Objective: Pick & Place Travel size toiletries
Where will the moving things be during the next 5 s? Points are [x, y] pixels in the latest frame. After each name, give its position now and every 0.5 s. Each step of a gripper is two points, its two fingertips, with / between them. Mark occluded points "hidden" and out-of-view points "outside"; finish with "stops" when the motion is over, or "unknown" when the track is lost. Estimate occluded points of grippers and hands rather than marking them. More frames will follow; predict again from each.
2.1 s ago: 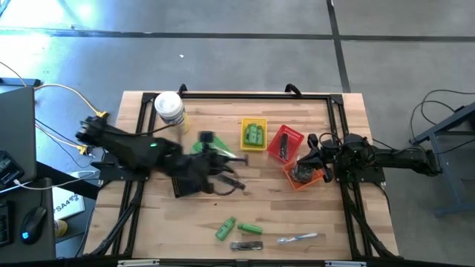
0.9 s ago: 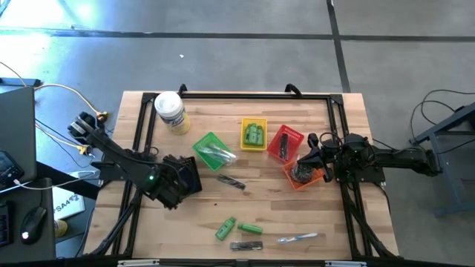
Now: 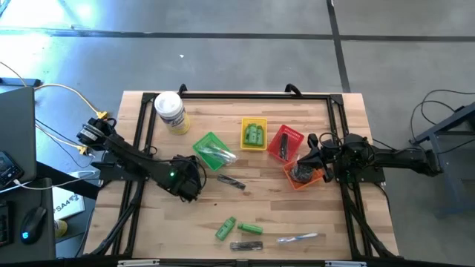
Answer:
robot's left gripper: [176, 172]/[177, 173] [177, 174]/[179, 174] [181, 172]/[182, 172] [186, 173]/[190, 176] [184, 163]/[188, 169] [178, 141]/[178, 141] [177, 150]/[177, 150] [189, 159]/[189, 159] [188, 154]/[188, 154] [189, 157]/[189, 157] [190, 157]/[190, 157]

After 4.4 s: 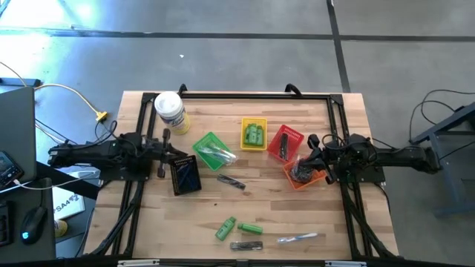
robot's left gripper: [188, 155]/[188, 155] [190, 159]/[190, 159] [190, 152]/[190, 152] [190, 151]/[190, 151] [190, 156]/[190, 156] [190, 148]/[190, 148] stops
robot's right gripper: [300, 164]/[300, 164] [298, 158]/[298, 158] [296, 158]/[296, 157] [294, 154]/[294, 154] [292, 155]/[292, 155] [291, 155]/[291, 154] [289, 154]/[289, 154] [287, 159]/[287, 159] [286, 159]/[286, 159] [283, 166]/[283, 166] [282, 166]/[282, 166]

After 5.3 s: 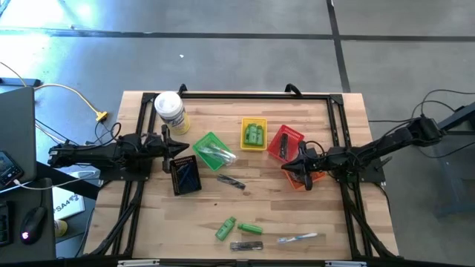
black comb in clear wrapper: [232, 182] [232, 182] [232, 182] [232, 182] [232, 182] [232, 182] [232, 182] [232, 183] [234, 187] [235, 190] [237, 192]
robot's right gripper: [281, 167]/[281, 167] [275, 167]/[275, 167] [259, 175]/[259, 175] [243, 183]/[243, 183] [239, 187]/[241, 177] [239, 189]/[241, 173] [239, 193]/[240, 177] [240, 191]/[241, 179] [242, 188]/[242, 188] stops

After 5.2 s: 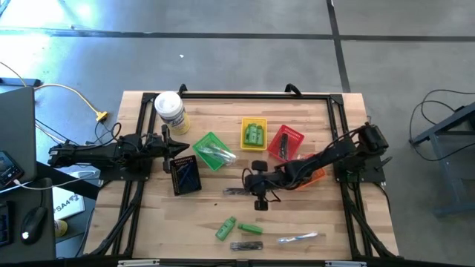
robot's left gripper: [190, 146]/[190, 146] [190, 145]/[190, 145] [190, 146]/[190, 146] [190, 146]/[190, 146] [190, 146]/[190, 146] [190, 146]/[190, 146] [191, 161]/[191, 161] [211, 168]/[209, 178] [232, 183]/[228, 192] [235, 181]/[232, 190] [235, 181]/[233, 187]

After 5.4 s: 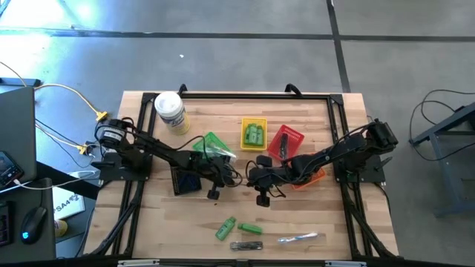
black comb in clear wrapper: [237, 185] [239, 186] [239, 186] [239, 186] [239, 186] [240, 185] [246, 175] [261, 156] [282, 146] [297, 146] [298, 153]
robot's left gripper: [235, 184]/[234, 184] [234, 184]/[234, 184] [236, 184]/[235, 184] [236, 184]/[236, 184] [235, 184]/[235, 184] [236, 181]/[235, 186] [227, 175]/[225, 184] [206, 169]/[206, 170] [199, 166]/[199, 166] stops
robot's right gripper: [247, 186]/[247, 186] [248, 192]/[247, 186] [250, 192]/[251, 180] [249, 187]/[249, 184] [249, 189]/[249, 187] [251, 186]/[251, 186] [255, 177]/[255, 176] [276, 161]/[276, 161] [293, 152]/[293, 152] [307, 151]/[307, 151] [306, 158]/[306, 158]

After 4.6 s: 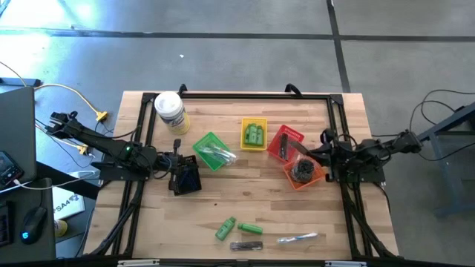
black comb in clear wrapper: [298, 146] [298, 154] [298, 154] [297, 152] [296, 147] [295, 142] [292, 142] [289, 142] [286, 143] stops
robot's left gripper: [199, 166]/[199, 166] [199, 162]/[199, 162] [200, 154]/[200, 154] stops
robot's right gripper: [308, 153]/[308, 153] [306, 158]/[306, 158] [306, 158]/[306, 158] [305, 158]/[305, 158] [305, 155]/[305, 155] [306, 142]/[306, 142] [304, 137]/[304, 136] [301, 141]/[301, 141] [299, 138]/[299, 138] [294, 141]/[294, 141] [290, 141]/[290, 140]

